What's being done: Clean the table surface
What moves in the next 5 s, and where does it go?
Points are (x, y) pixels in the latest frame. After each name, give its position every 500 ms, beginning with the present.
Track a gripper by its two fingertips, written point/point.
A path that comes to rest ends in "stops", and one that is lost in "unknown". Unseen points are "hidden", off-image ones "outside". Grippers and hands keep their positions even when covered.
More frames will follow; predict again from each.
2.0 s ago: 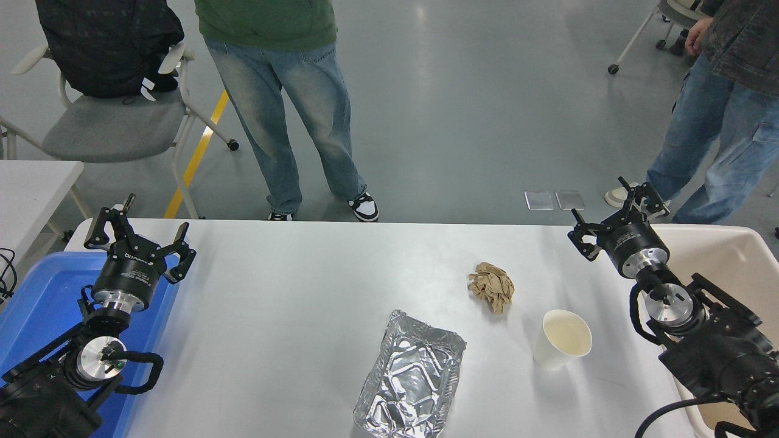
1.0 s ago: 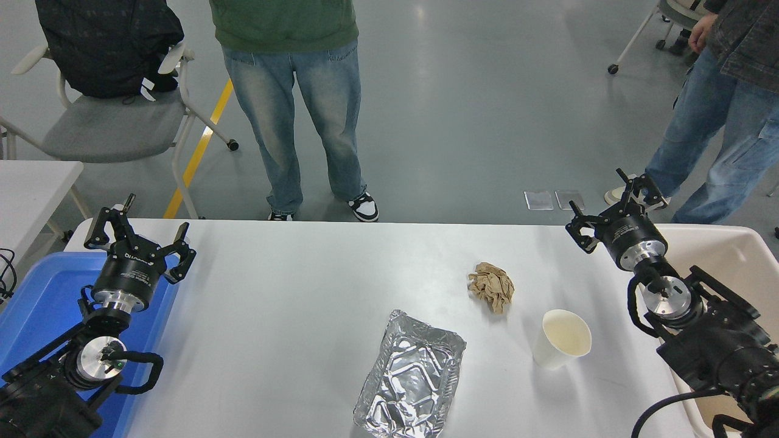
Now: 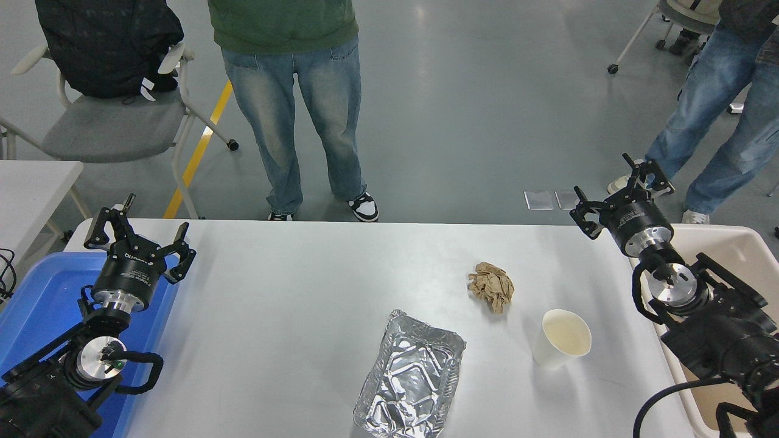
robot's right gripper: (628, 155)/(583, 184) (639, 140)/(592, 171) (635, 150)/(593, 184) (620, 149)/(592, 193) (574, 198)/(578, 242) (573, 242)/(597, 274) (576, 281)/(612, 301) (580, 326)/(619, 335) (573, 327)/(612, 334) (565, 330)/(603, 336) (572, 335)/(588, 337)

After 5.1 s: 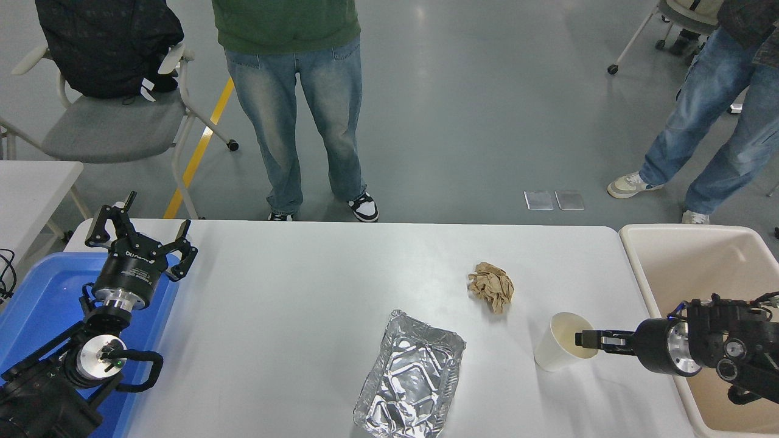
white paper cup: (565, 341) (573, 333) (594, 311) (649, 282) (714, 249) (764, 244) (776, 259) (773, 284) (767, 300) (750, 319) (728, 346)
robot's right gripper: (575, 338)/(585, 339) (581, 332)/(581, 332) (603, 310)/(603, 310) (653, 284)/(653, 284) (721, 247)/(721, 247) outside outside outside outside (769, 308)/outside (762, 312)/outside

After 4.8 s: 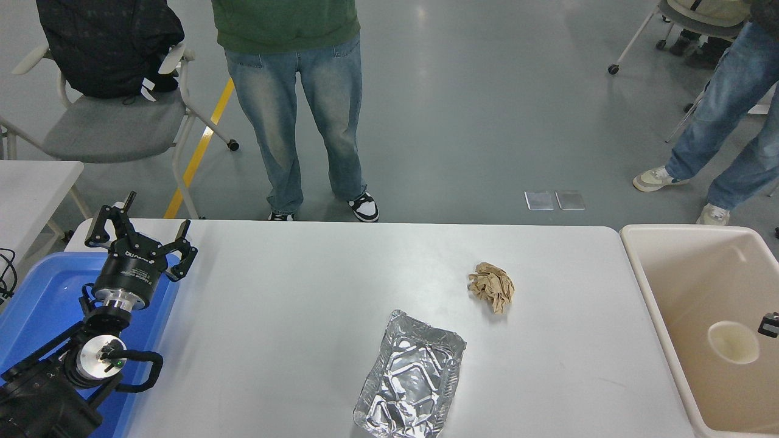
robot's right gripper: (755, 314)/outside (776, 265)/outside (762, 211)/(772, 256) (708, 171)/(694, 217) (705, 149)/(681, 195) (662, 164)/(617, 199) (638, 187)/(591, 216) (644, 199)/(599, 229) (614, 185)/(581, 225) (541, 222)/(546, 259) (501, 296)/(528, 316)

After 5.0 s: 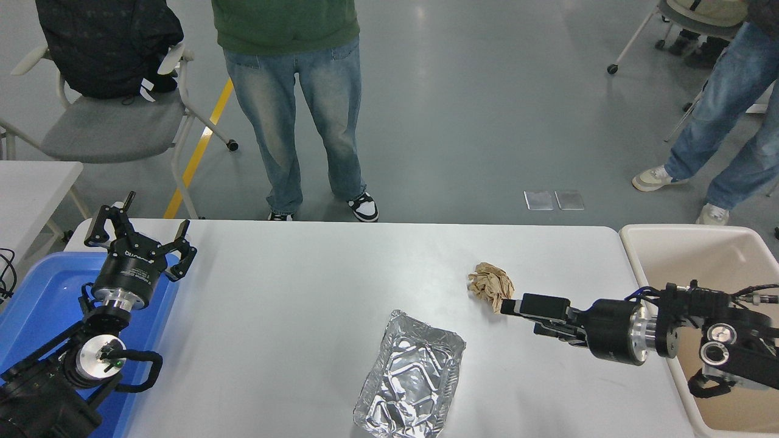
aluminum foil tray: (410, 378) (410, 378) (410, 378) (410, 378) (410, 378) (410, 378) (410, 378) (410, 378) (411, 379) (417, 383) (435, 377)
robot's right gripper: (501, 297)/(528, 317) (478, 335)/(516, 356) (436, 335)/(473, 370) (422, 344)/(459, 370) (435, 362)/(473, 380) (420, 355)/(458, 373) (424, 360)/(457, 373) (429, 365)/(457, 375) (438, 371)/(454, 374) (445, 369)/(445, 369) (469, 355)/(469, 355)

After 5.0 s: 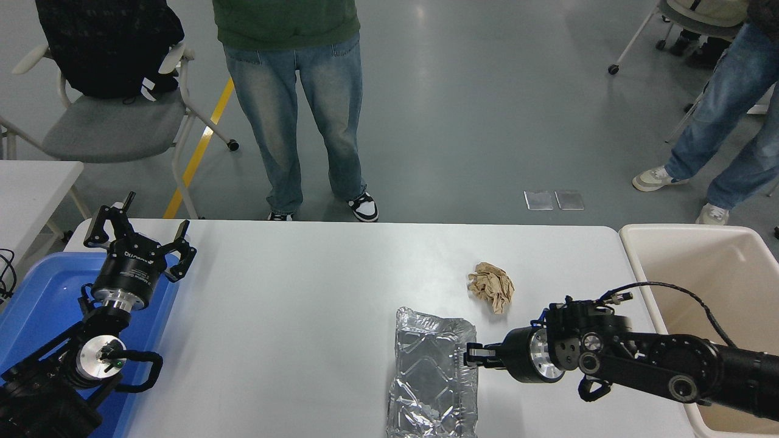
aluminum foil tray: (433, 377) (499, 348) (593, 297) (655, 270) (688, 263) (726, 264) (748, 294) (746, 305) (744, 304) (700, 346) hidden
robot's right gripper: (468, 356)/(468, 356) (520, 327)/(520, 327) (610, 272)/(610, 272) (691, 251)/(691, 251) (731, 267)/(731, 267) outside outside outside outside outside outside

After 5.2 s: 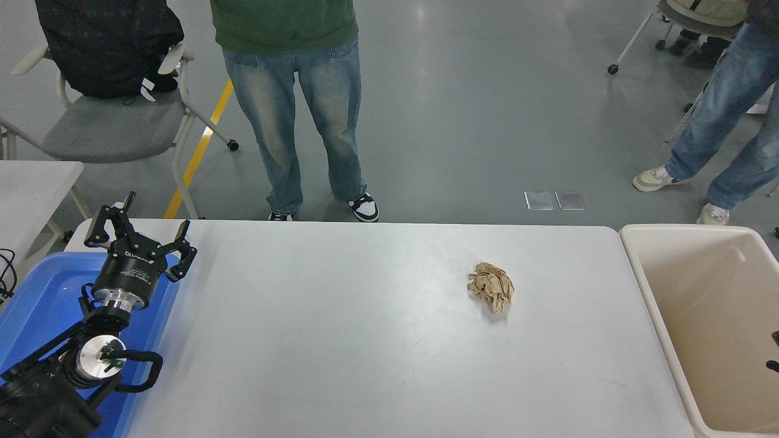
robot's right gripper: outside (755, 285)/(762, 333) (662, 240)/(648, 284) (621, 202)/(596, 247) (626, 203)/(588, 239) (617, 206)/(576, 238) (602, 207)/(568, 242) (551, 201)/(544, 245) (521, 232)/(550, 263) (485, 259)/(525, 271) (476, 267)/(519, 262)

